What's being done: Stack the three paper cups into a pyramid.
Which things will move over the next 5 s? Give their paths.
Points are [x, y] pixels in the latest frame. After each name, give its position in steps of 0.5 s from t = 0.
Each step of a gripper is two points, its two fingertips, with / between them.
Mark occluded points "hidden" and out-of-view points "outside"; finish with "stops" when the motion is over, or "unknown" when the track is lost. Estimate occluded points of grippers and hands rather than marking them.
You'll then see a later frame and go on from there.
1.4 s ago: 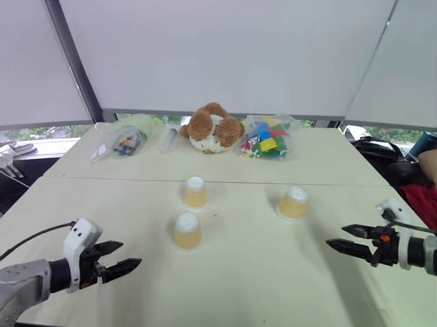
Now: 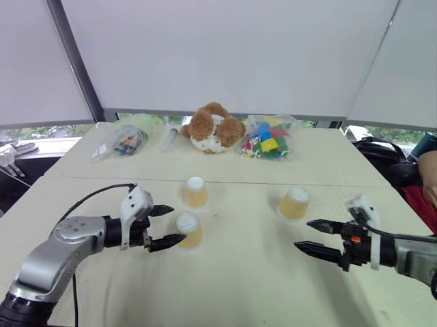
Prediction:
tan and white paper cup: [188, 232] [205, 235] [226, 240] [243, 242] [245, 242] [246, 242] [246, 242] [244, 242] [243, 242] [243, 242] [247, 241]
tan and white paper cup: [196, 193] [197, 193] [199, 193] [203, 193] [205, 193] [206, 193] [205, 193] [206, 194] [209, 219] [213, 239] [218, 233]
tan and white paper cup: [294, 204] [295, 205] [297, 206] stops
left gripper: [187, 236]/[174, 209] [211, 237]/[200, 212] [237, 239]/[228, 217] [253, 235]/[244, 216] [227, 206]/[212, 194] [207, 183]/[189, 177] [214, 186]/[196, 178] [215, 189]/[200, 178] [218, 215]/[204, 199] [222, 237]/[210, 216] [229, 234]/[218, 210]
right gripper: [294, 243]/[306, 223] [292, 245]/[304, 224] [296, 249]/[309, 228] [297, 251]/[310, 229] [295, 242]/[309, 220] [294, 235]/[307, 215] [293, 237]/[308, 217] [293, 238]/[308, 218] [294, 237]/[309, 218] [297, 238]/[311, 219] [299, 238]/[313, 218]

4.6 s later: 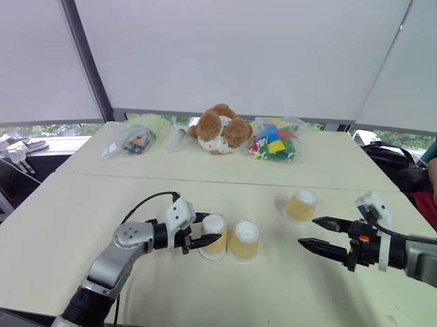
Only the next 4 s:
tan and white paper cup: [300, 207] [300, 207] [300, 207] [300, 207] [300, 207] [298, 205] [257, 190] [237, 211] [235, 212]
left gripper: [223, 235]/[211, 215] [230, 234]/[220, 209] [223, 230]/[210, 200] [190, 256]/[182, 220] [196, 263]/[184, 226] [193, 253]/[182, 217] [186, 245]/[174, 212] stops
right gripper: [298, 240]/[311, 220] [299, 238]/[313, 218] [306, 227]/[322, 210] [300, 202]/[320, 193] [291, 202]/[311, 193] [291, 198]/[308, 189] [251, 186]/[264, 168] [230, 209]/[239, 185] [225, 214]/[231, 186]

